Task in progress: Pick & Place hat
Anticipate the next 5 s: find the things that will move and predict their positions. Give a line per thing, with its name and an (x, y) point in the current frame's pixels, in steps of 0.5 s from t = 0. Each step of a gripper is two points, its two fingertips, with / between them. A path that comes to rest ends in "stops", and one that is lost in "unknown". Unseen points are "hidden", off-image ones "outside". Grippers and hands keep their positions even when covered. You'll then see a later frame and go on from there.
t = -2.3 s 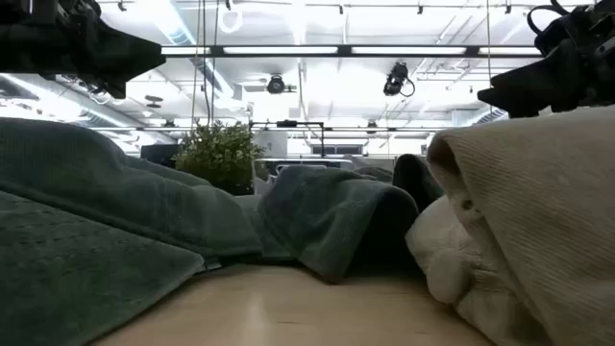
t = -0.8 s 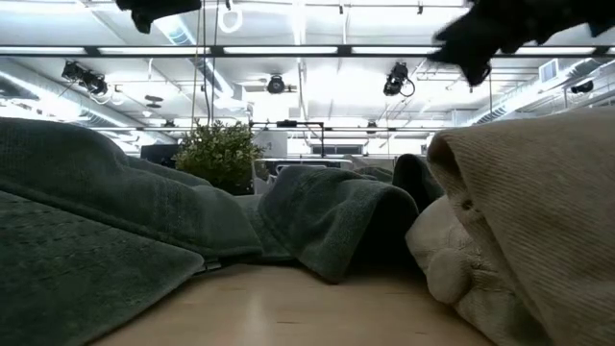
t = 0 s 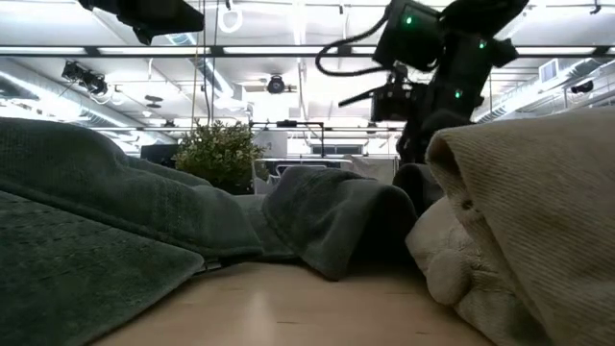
dark green cap: (408, 210) (389, 192) (406, 167) (446, 139) (467, 135) (456, 168) (453, 191) (456, 195) hidden hidden hidden
dark green cap: (327, 220) (313, 220) stops
robot's left gripper: (204, 28)/(204, 21) (202, 35)/(201, 29) (198, 47)/(197, 40) (197, 49)/(196, 42) (196, 49)/(196, 43) (194, 55)/(194, 48) (194, 55)/(194, 48) (194, 55)/(194, 48) (192, 58)/(192, 51) stops
robot's right gripper: (406, 210)/(401, 207) (391, 201)/(391, 201) (379, 121)/(379, 121) (433, 88)/(433, 88) (448, 113)/(448, 113) (432, 163)/(432, 163) (426, 177)/(418, 174) (439, 177)/(437, 171) (465, 178)/(470, 173) (454, 182)/(458, 178) (454, 174)/(454, 174)

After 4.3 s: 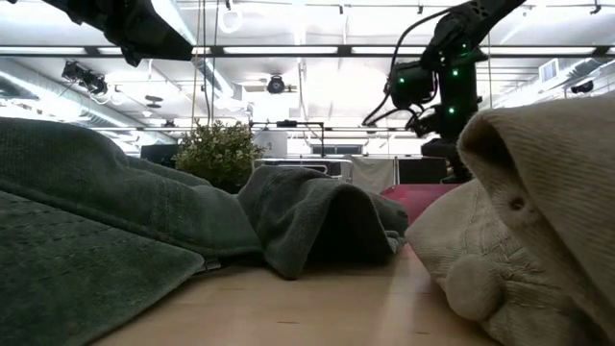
dark green cap: (310, 220) (310, 220) (310, 220) (310, 220) (310, 220) (310, 220) (310, 221) (305, 207) (340, 142) (450, 111) (452, 171)
robot's left gripper: (192, 58)/(192, 51) (191, 60)/(191, 53) (191, 60)/(191, 53) (191, 60)/(191, 53) (191, 60)/(191, 53) (192, 68)/(191, 57) (178, 109)/(174, 97) (181, 131)/(177, 122) (183, 129)/(181, 119) stops
robot's right gripper: (461, 182)/(466, 177) (461, 181)/(461, 180) (440, 161)/(440, 161) (435, 183)/(432, 180) (396, 137)/(390, 135) (339, 102)/(324, 107) (316, 209)/(302, 206) (296, 222)/(296, 221) (349, 105)/(349, 105) (457, 98)/(458, 97) (456, 161)/(457, 161)

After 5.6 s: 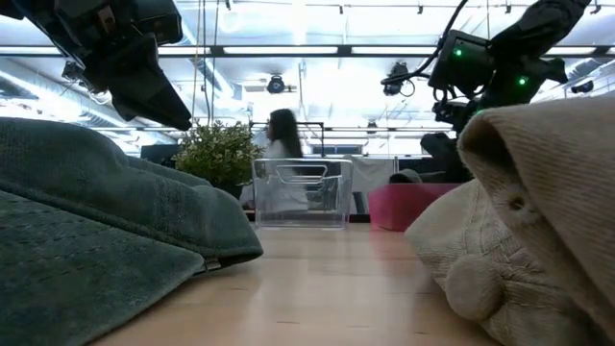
dark green cap: (444, 186) (430, 181) stops
dark green cap: (96, 227) (96, 227) (96, 227) (96, 227) (97, 228) (103, 199) (173, 156) (290, 157) (293, 148) (289, 151) (285, 141)
robot's left gripper: (189, 128)/(188, 119) (191, 126)/(190, 117) (203, 97)/(200, 83) (133, 110)/(98, 66) outside outside (234, 83)/(234, 81) (297, 125)/(298, 124) (301, 114)/(301, 113) (293, 121)/(293, 121) (288, 120)/(289, 119)
robot's right gripper: (448, 188)/(454, 187) (403, 134)/(415, 133) (385, 95)/(393, 98) (382, 116)/(389, 117) (374, 124)/(381, 125) (368, 119)/(376, 120) (358, 109)/(366, 111) (340, 68)/(348, 78) (315, 97)/(331, 110) (307, 93)/(323, 108) (307, 96)/(322, 110)

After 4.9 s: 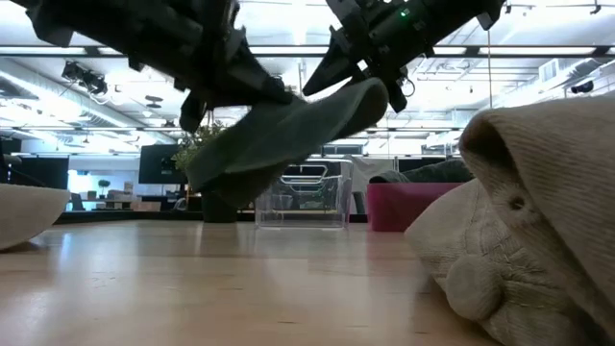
dark green cap: (284, 140) (285, 144) (289, 114) (292, 85) (344, 93) (429, 83) (443, 109) (439, 142) (436, 157) (433, 167) (430, 177)
robot's left gripper: (289, 106)/(290, 105) (295, 99)/(295, 99) (301, 79)/(301, 78) (309, 56)/(310, 55) (311, 80)/(318, 73) (307, 49)/(317, 39) (307, 59)/(316, 49) (307, 64)/(316, 56) (304, 84)/(313, 78) (303, 88)/(313, 81) (301, 93)/(311, 86)
robot's right gripper: (305, 92)/(320, 108) (355, 85)/(366, 99) (361, 69)/(371, 86) (350, 68)/(356, 78) (358, 75)/(358, 76) (461, 33)/(461, 34) (479, 37)/(478, 39) (476, 110)/(474, 111) (442, 143)/(439, 146) (422, 132)/(421, 133) (419, 187)/(422, 187)

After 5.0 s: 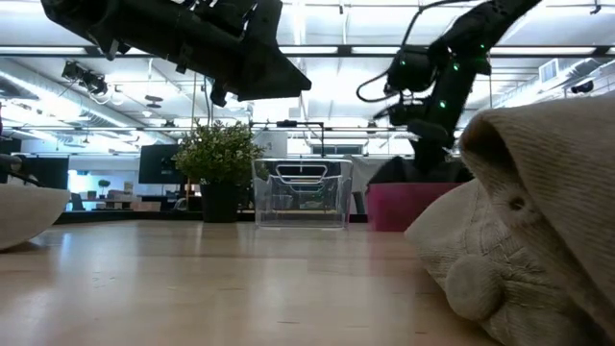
dark green cap: (430, 177) (438, 177) (444, 173) (441, 173) (437, 173) stops
beige corduroy cap: (17, 215) (17, 215) (17, 215) (17, 215) (17, 215) (19, 215) (34, 200) (108, 121) (260, 68) (293, 122) (294, 149)
robot's left gripper: (301, 93)/(311, 86) (301, 95)/(310, 88) (299, 89)/(308, 84) (248, 88)/(253, 80) (86, 111)/(71, 94) outside outside (118, 88)/(118, 88) (249, 60)/(250, 60) (280, 119)/(280, 119) (282, 135)/(282, 135)
robot's right gripper: (419, 187)/(422, 187) (426, 191)/(427, 191) (438, 148)/(441, 149) (451, 203)/(452, 203) (414, 149)/(417, 150) (387, 131)/(391, 136) (385, 130)/(390, 135) (372, 121)/(377, 126) (390, 130)/(394, 135) (408, 130)/(408, 134) (407, 129)/(407, 133)

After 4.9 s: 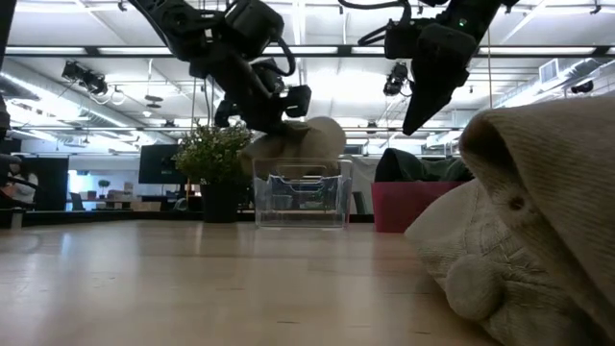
beige corduroy cap: (293, 147) (298, 159) (305, 175) (316, 190) stops
clear plastic bin: (302, 193) (302, 193) (312, 193) (318, 193) stops
robot's left gripper: (283, 134)/(283, 134) (288, 144)/(289, 143) (298, 148)/(306, 147) (276, 158)/(289, 160) (292, 156)/(300, 155) (304, 161)/(305, 160) (299, 166)/(307, 164) (287, 119)/(292, 114) stops
robot's right gripper: (407, 129)/(407, 133) (407, 129)/(406, 133) (405, 128)/(404, 132) (405, 127)/(405, 132) (403, 126)/(403, 131) (401, 125)/(401, 130) (407, 121)/(405, 127) (525, 104)/(506, 119) outside/(597, 169) outside outside

